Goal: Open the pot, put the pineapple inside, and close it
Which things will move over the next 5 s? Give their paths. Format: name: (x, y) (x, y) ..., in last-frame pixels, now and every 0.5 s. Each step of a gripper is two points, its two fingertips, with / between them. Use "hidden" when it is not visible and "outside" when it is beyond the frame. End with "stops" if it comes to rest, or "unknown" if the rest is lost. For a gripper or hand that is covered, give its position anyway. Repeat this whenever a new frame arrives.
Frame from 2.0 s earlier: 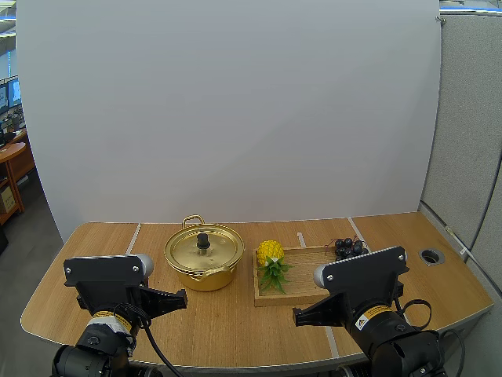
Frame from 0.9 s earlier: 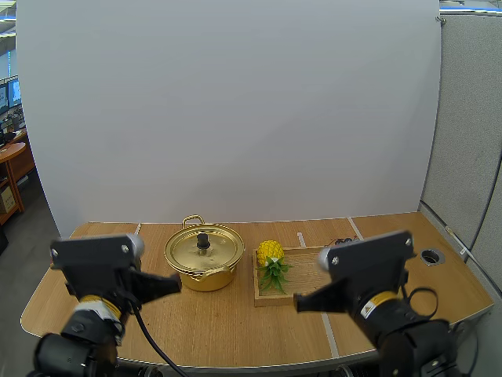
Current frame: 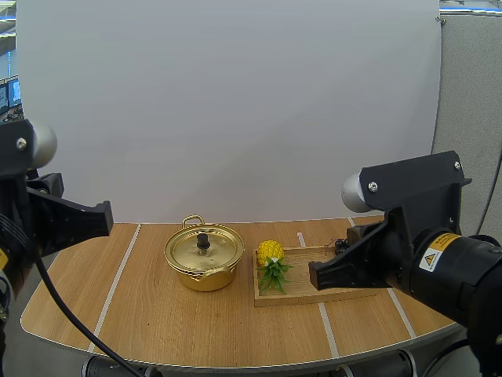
robot's left gripper: (50, 185)/(50, 185) (116, 191)/(116, 191) (150, 200)/(150, 200) (160, 213)/(167, 213) (146, 213)/(186, 222) (164, 217)/(199, 233) (181, 206)/(210, 220) (188, 222)/(214, 234) (191, 229)/(216, 241) (200, 231)/(224, 242) (198, 231)/(222, 244)
robot's right gripper: (353, 238)/(353, 238) (355, 245)/(355, 245) (339, 251)/(339, 251) (324, 252)/(337, 250) (307, 252)/(350, 245) (307, 243)/(350, 236) stops

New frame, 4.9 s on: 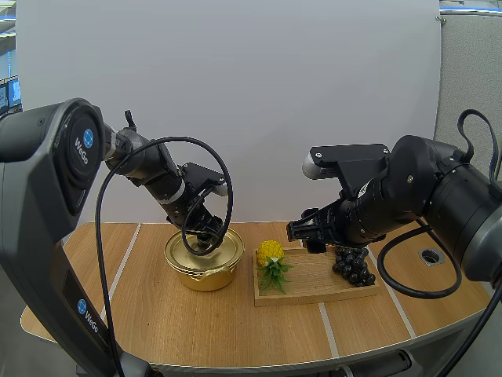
gold pot lid with black knob: (204, 247) (204, 247) (200, 245) (194, 150) (163, 46) (135, 2) hidden hidden hidden hidden hidden
robot's left gripper: (198, 231)/(222, 244) (199, 235)/(222, 248) (206, 239)/(215, 243) (196, 134)/(207, 139) (155, 13)/(170, 18) outside outside stops
robot's right gripper: (305, 241)/(348, 236) (305, 241)/(348, 236) (305, 241)/(348, 236) (305, 241)/(348, 236) (304, 241)/(347, 236) (301, 234)/(344, 230) (287, 212)/(327, 210) (260, 218)/(295, 214) (258, 232)/(291, 230) (258, 235)/(289, 233) (257, 245)/(288, 243)

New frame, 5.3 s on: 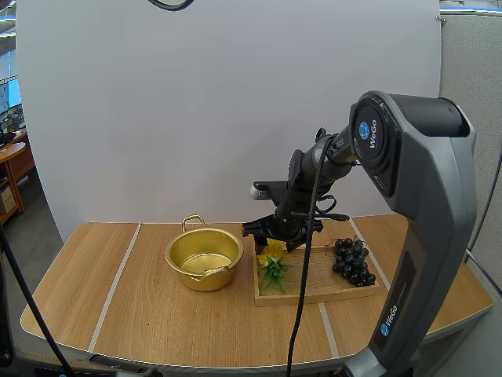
toy pineapple: (271, 262) (274, 263) (276, 252) (256, 222) (219, 212) (205, 236) (208, 249) (207, 253) stops
robot's right gripper: (258, 252)/(288, 251) (259, 261)/(289, 259) (260, 258)/(287, 256) (242, 210)/(271, 205) (185, 202)/(214, 193) (183, 235)/(209, 223) (188, 253)/(212, 240) (189, 260)/(212, 247) (187, 255)/(210, 242) stops

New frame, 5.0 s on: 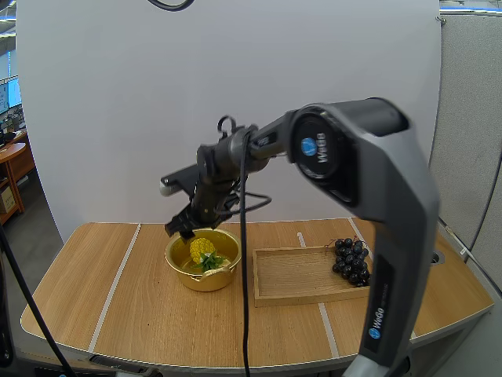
gold pot lid with black knob: hidden hidden hidden hidden hidden hidden hidden (136, 33) (169, 133) (190, 211) (199, 229)
robot's left gripper: outside outside outside outside outside outside outside (126, 3)/(141, 7) (177, 121)/(190, 126) (193, 200)/(203, 204) (202, 215)/(212, 220)
robot's right gripper: (186, 254)/(212, 241) (191, 204)/(224, 191) (229, 207)/(269, 189) (268, 239)/(310, 216) (299, 266)/(306, 262) (304, 267)/(304, 267) stops

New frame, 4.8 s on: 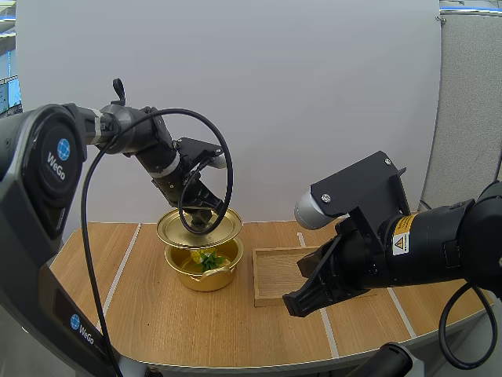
gold pot lid with black knob: (199, 227) (200, 233) (203, 239) (203, 238) (203, 241) (202, 244) stops
robot's left gripper: (202, 215)/(212, 219) (203, 225)/(212, 230) (205, 229)/(214, 233) (205, 224)/(214, 229) (203, 232)/(212, 237) (205, 236)/(214, 241) (208, 238)/(216, 242) (210, 240)/(218, 245) (204, 238)/(227, 250) (196, 174)/(222, 191) (170, 104)/(207, 136)

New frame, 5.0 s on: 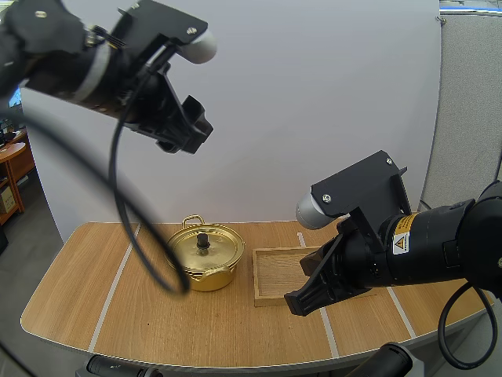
robot's left gripper: (172, 106)/(208, 137) (146, 102)/(193, 133) (160, 157)/(161, 157) (148, 193)/(148, 193) (130, 181)/(130, 181) (143, 215)/(143, 215) (150, 236)/(150, 236) (166, 274)/(166, 274) (166, 275)/(166, 275) (165, 272)/(165, 272) (155, 270)/(155, 270)
robot's right gripper: (307, 266)/(307, 266) (312, 263)/(312, 263) (323, 257)/(323, 257) (333, 223)/(333, 223) (319, 227)/(319, 227) (319, 250)/(319, 250) (331, 262)/(331, 262) (331, 285)/(331, 285) stops

